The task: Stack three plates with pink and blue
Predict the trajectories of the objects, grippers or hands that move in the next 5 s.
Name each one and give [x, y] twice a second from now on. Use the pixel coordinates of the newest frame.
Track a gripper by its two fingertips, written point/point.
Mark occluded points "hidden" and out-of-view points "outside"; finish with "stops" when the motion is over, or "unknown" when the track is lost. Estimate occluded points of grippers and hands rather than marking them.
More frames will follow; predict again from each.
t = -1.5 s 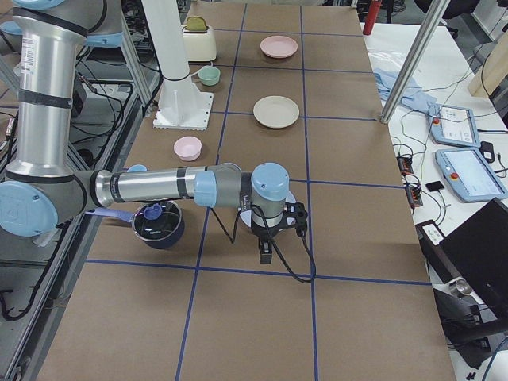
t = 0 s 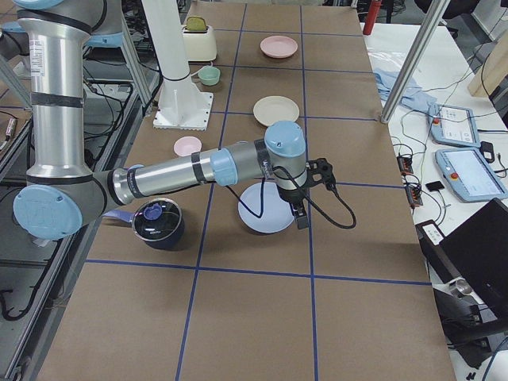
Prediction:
pink plate: [279, 47] [279, 47] [279, 47] [279, 47] [279, 47] [283, 46] [287, 46] [282, 66] [277, 88] [277, 96] [276, 105]
robot's left gripper: outside outside/[293, 6] [288, 26]/[285, 31] [282, 39]/[279, 43] [280, 44]/[278, 46] [279, 45]/[279, 45] [288, 40]/[288, 40] [290, 53]/[290, 53] [276, 80]/[276, 80] [274, 92]/[274, 92] [275, 95]/[275, 95]

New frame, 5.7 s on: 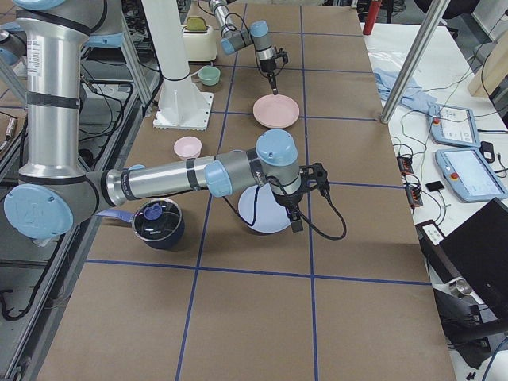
blue plate: [268, 207] [268, 207] [268, 207] [268, 207] [268, 207] [268, 207] [268, 201] [268, 196] [274, 167] [282, 134] [289, 103]
robot's left gripper: [273, 97]/[273, 98] [273, 91]/[273, 95] [281, 59]/[277, 66] [297, 29]/[289, 37] [300, 19]/[291, 27] stops
robot's right gripper: [291, 202]/[298, 227] [291, 201]/[297, 227] [281, 196]/[283, 221] [262, 204]/[262, 227] [259, 214]/[258, 234] [262, 221]/[261, 237] [263, 229]/[263, 235] [265, 221]/[265, 222] [284, 179]/[283, 180] [295, 133]/[295, 134] [282, 119]/[282, 119]

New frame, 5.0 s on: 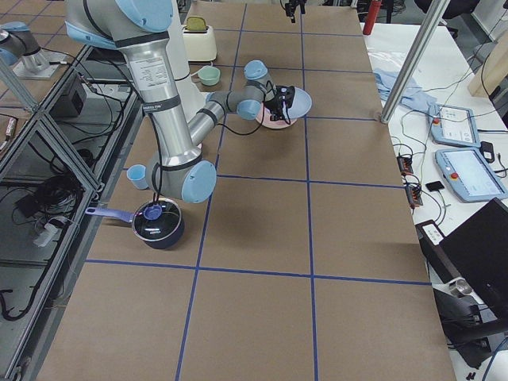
blue plate: [290, 102] [280, 105] [278, 108] stops
robot's left gripper: [299, 19]/[290, 27] [299, 19]/[290, 28] [299, 19]/[290, 28] [299, 19]/[290, 28] [298, 19]/[289, 27] [297, 18]/[289, 27] [295, 6]/[289, 14] outside/[284, 3] outside/[277, 4] stops
robot's right gripper: [283, 119]/[283, 119] [274, 120]/[274, 121] [273, 120]/[272, 123] [280, 112]/[277, 126] [303, 117]/[302, 132] [320, 144]/[327, 162] [301, 197]/[310, 220] [273, 228]/[277, 254] [264, 235]/[267, 261] stops

